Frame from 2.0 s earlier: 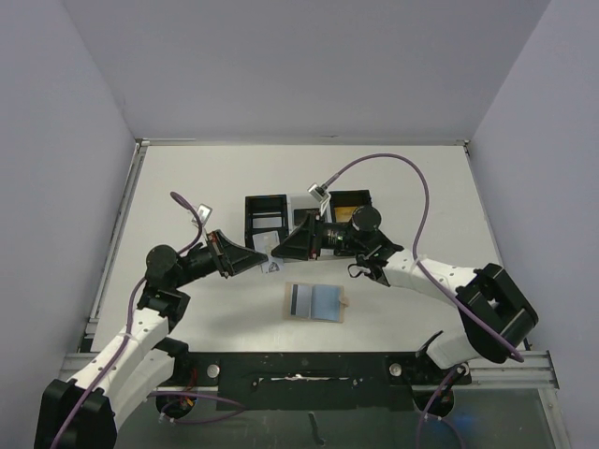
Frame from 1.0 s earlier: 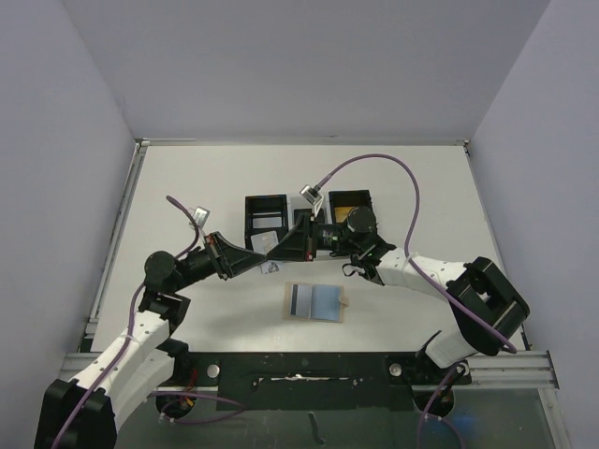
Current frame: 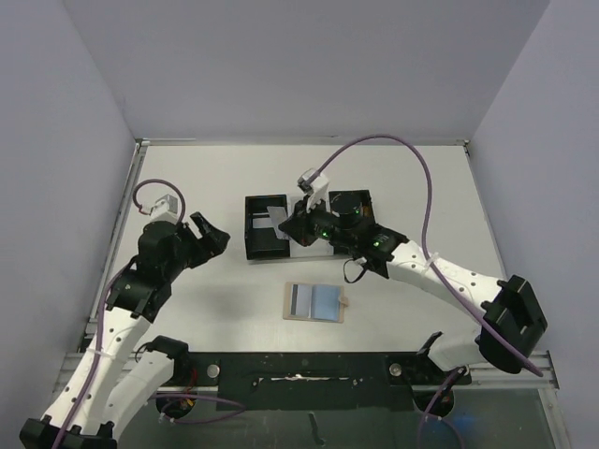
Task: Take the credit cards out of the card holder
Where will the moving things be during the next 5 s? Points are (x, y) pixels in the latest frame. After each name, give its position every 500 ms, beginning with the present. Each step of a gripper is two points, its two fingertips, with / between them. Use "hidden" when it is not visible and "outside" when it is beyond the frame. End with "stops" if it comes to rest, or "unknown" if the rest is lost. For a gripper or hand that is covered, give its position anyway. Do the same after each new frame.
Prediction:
silver printed card: (279, 223) (264, 223) hidden hidden hidden hidden hidden hidden hidden (269, 220) (269, 220)
robot's left gripper: (208, 245)/(228, 235) (174, 252)/(197, 238) (177, 249)/(200, 237) (178, 249)/(201, 237) (178, 248)/(201, 237) (178, 248)/(201, 236) (179, 249)/(202, 237) (181, 249)/(204, 238) (181, 249)/(204, 238) (201, 246)/(220, 239) (270, 273)/(283, 272)
robot's right gripper: (279, 225)/(279, 225) (271, 216)/(271, 216) (265, 217)/(265, 217) (268, 218)/(268, 218) (270, 219)/(270, 217) (268, 220)/(270, 206) (266, 225)/(270, 206) (266, 225)/(270, 205) (261, 213)/(270, 191) (304, 217)/(329, 208) (306, 267)/(318, 272)

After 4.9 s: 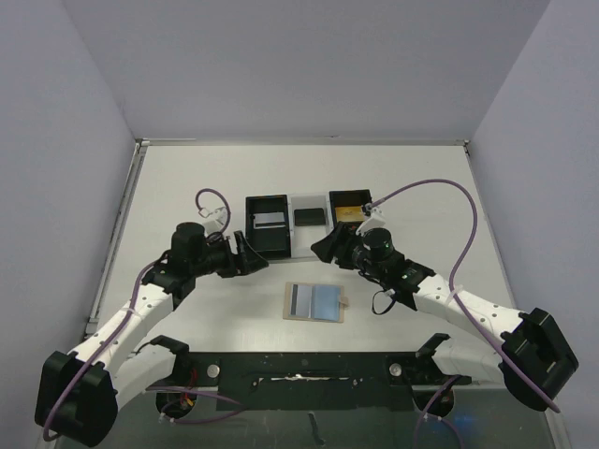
silver card with black stripe: (301, 300) (301, 300) (301, 300) (302, 300) (303, 300) (304, 300) (307, 300) (311, 300) stops
robot's left gripper: (251, 264)/(266, 262) (277, 287)/(286, 286) (279, 288)/(289, 287) (287, 299)/(293, 298) (294, 303)/(295, 303) (294, 303)/(295, 303) (293, 303)/(293, 303) (293, 303)/(293, 303) (292, 303)/(294, 302) (304, 286)/(309, 286) (303, 302)/(304, 302)
robot's right gripper: (312, 247)/(329, 250) (301, 282)/(311, 286) (300, 296)/(308, 299) (304, 298)/(311, 302) (306, 298)/(312, 301) (310, 299)/(311, 300) (313, 299)/(313, 299) (319, 300)/(319, 300) stops

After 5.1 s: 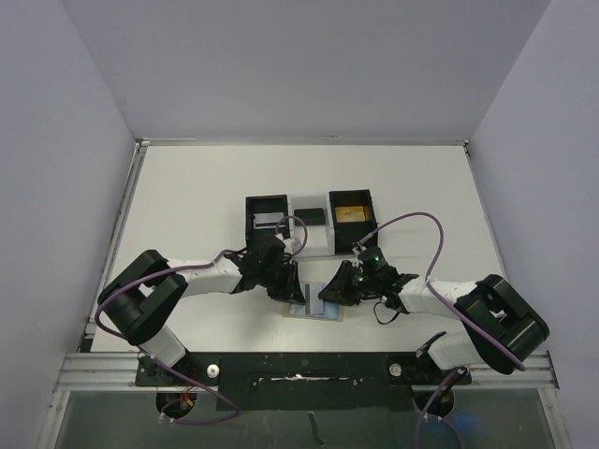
silver card with black stripe: (314, 299) (313, 299) (313, 299) (318, 302) (319, 301) (318, 300) (320, 296) (322, 291) (320, 265) (318, 234) hidden
robot's left gripper: (303, 302)/(304, 302) (302, 302)/(302, 302) (302, 302)/(303, 302) (298, 304)/(299, 304) (298, 304)/(298, 304) (297, 304)/(298, 304) (285, 284)/(289, 284) (257, 269)/(271, 270) (207, 235)/(232, 233) (188, 238)/(215, 234) (179, 239)/(207, 233)
robot's right gripper: (319, 296)/(321, 297) (311, 295)/(312, 295) (312, 296)/(314, 297) (319, 298)/(319, 298) (319, 298)/(321, 300) (319, 298)/(319, 298) (325, 284)/(325, 284) (318, 294)/(318, 294) (320, 263)/(320, 263) (314, 234)/(314, 234) (291, 212)/(291, 212)

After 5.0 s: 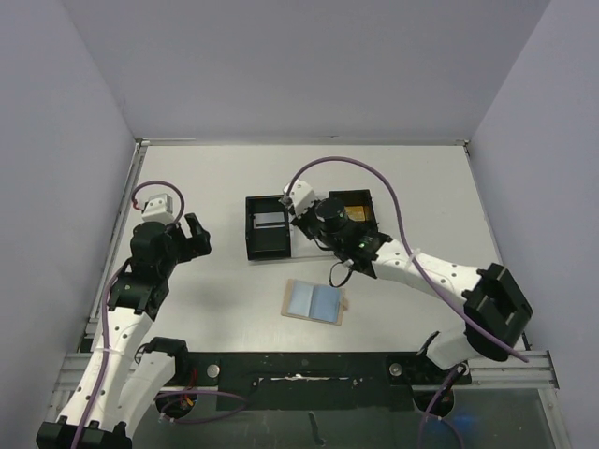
robot's left gripper: (180, 239)/(208, 233) (171, 238)/(200, 231) (172, 239)/(201, 232) (166, 240)/(195, 231) (166, 242)/(195, 232) (169, 242)/(197, 234) (179, 243)/(207, 236) (205, 243)/(228, 241) (265, 271)/(279, 274) (283, 289)/(295, 290) (289, 297)/(298, 298)
robot's right gripper: (296, 212)/(296, 212) (263, 215)/(263, 215) (263, 217)/(263, 217) (266, 211)/(266, 211) (268, 217)/(269, 213) (266, 223)/(270, 215) (267, 200)/(283, 183) (337, 245)/(364, 250) (321, 284)/(337, 289) (321, 301)/(335, 305) (322, 299)/(336, 303)

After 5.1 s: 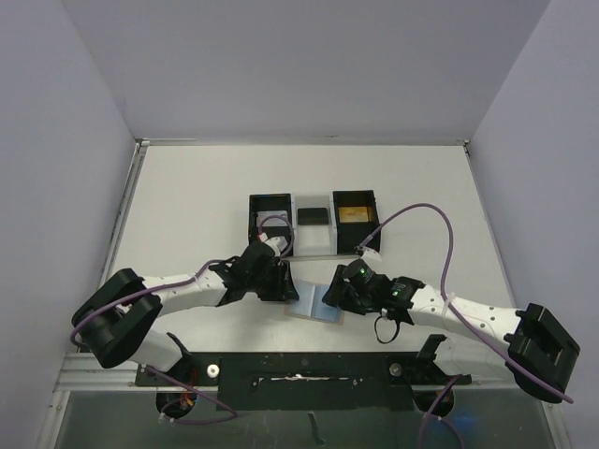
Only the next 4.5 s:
robot's left gripper: (290, 297)/(298, 298) (301, 297)/(304, 297) (303, 299)/(303, 299) (304, 301)/(304, 301) (302, 300)/(302, 300) (301, 300)/(301, 300) (301, 300)/(301, 300) (298, 299)/(300, 299) (240, 244)/(261, 240) (157, 198)/(182, 185)
robot's right gripper: (324, 300)/(337, 304) (327, 307)/(340, 311) (325, 304)/(331, 306) (324, 300)/(324, 300) (328, 301)/(328, 301) (334, 295)/(345, 297) (330, 302)/(338, 303) (323, 291)/(330, 291) (373, 223)/(404, 231) (405, 182)/(444, 188)

